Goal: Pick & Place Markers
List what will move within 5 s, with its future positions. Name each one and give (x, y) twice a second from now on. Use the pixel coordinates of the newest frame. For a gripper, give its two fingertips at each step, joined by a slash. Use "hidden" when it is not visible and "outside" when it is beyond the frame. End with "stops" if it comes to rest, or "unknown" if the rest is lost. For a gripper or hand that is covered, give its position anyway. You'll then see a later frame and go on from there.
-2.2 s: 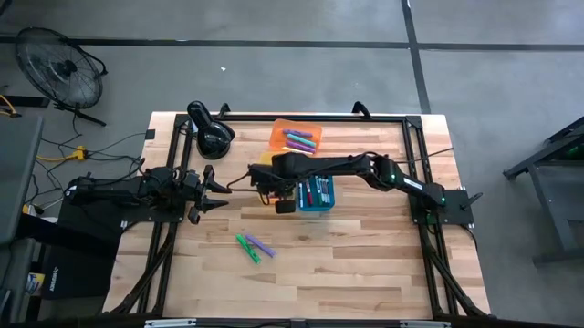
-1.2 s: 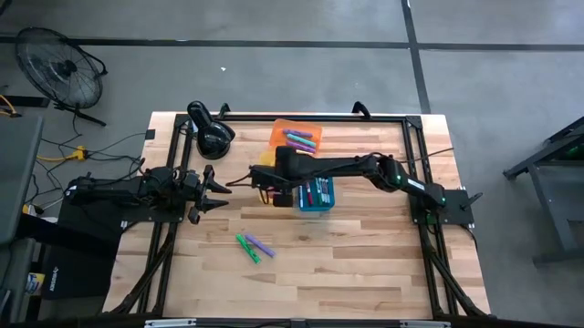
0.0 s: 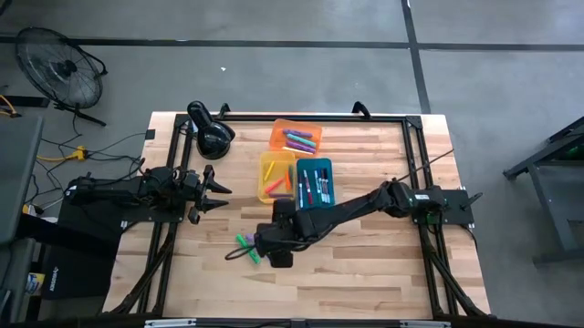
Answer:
right gripper: (280, 227)/(279, 240) (270, 235)/(266, 247) (264, 239)/(259, 250) (264, 240)/(257, 251) (263, 241)/(258, 250) (263, 243)/(260, 247) (268, 240)/(265, 244) (279, 233)/(277, 238) (295, 219)/(294, 223) (297, 196)/(296, 200) (299, 173)/(299, 178)

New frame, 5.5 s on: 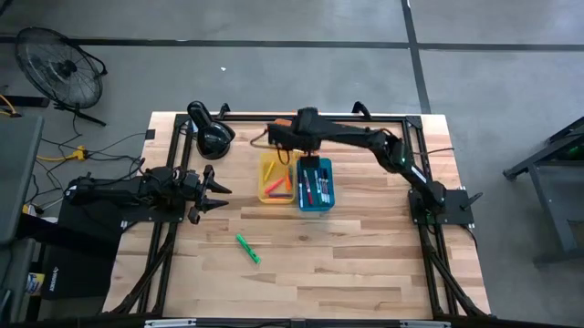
right gripper: (301, 150)/(301, 155) (298, 131)/(297, 136) (296, 134)/(295, 138) (296, 134)/(294, 141) (296, 133)/(294, 143) (296, 134)/(293, 145) (291, 160)/(289, 171) (281, 194)/(278, 206) (267, 221)/(264, 233) (259, 233)/(255, 245) (257, 237)/(251, 248)

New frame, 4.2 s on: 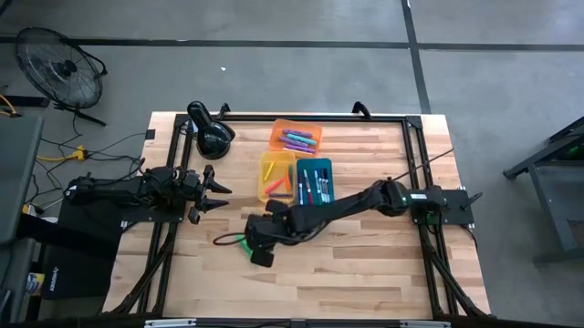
green marker: (248, 249) hidden hidden hidden hidden hidden hidden hidden hidden hidden (287, 190)
right gripper: (261, 231)/(257, 242) (258, 235)/(253, 246) (256, 239)/(250, 250) (254, 243)/(246, 253) (252, 246)/(246, 252) (254, 244)/(250, 248) (260, 239)/(258, 244) (269, 237)/(267, 242) (282, 231)/(281, 235) (290, 219)/(289, 224) (293, 194)/(292, 199)

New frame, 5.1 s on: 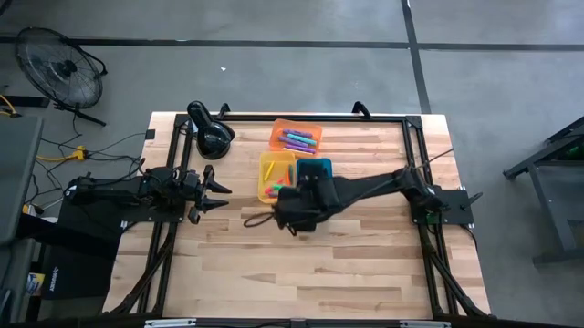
green marker: (287, 190) hidden hidden (301, 130) (298, 135) (295, 138) (294, 145) stops
small violet highlighter: (281, 195) (281, 195) (281, 195) (281, 195) (281, 195) (281, 195) (281, 195) (281, 195) (281, 195) (296, 204) (300, 206)
yellow tray of highlighters: (276, 178) (276, 178) (276, 178) (276, 178) (276, 178) (276, 178) (276, 178) (276, 178) (276, 178) (287, 186) (290, 189)
teal tray of markers: (316, 184) (316, 184) (316, 184) (316, 184) (316, 184) (316, 184) (316, 184) (316, 184) (316, 184) (325, 183) (328, 182)
right gripper: (293, 189)/(292, 193) (297, 159)/(296, 164) (300, 129)/(299, 134) (303, 127)/(302, 132) (301, 133)/(299, 137) (297, 136)/(297, 140) (298, 133)/(296, 144) (298, 140)/(296, 151) (296, 172)/(294, 183) (310, 179)/(310, 189) (322, 179)/(323, 189)

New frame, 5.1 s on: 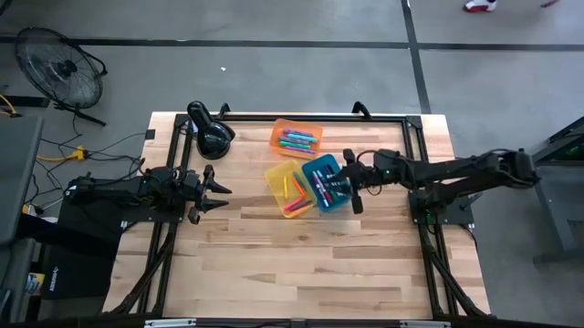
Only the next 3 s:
right gripper: (324, 179)/(325, 189) (342, 182)/(343, 189) (353, 184)/(354, 190) (360, 184)/(360, 190) (363, 179)/(363, 185) stops

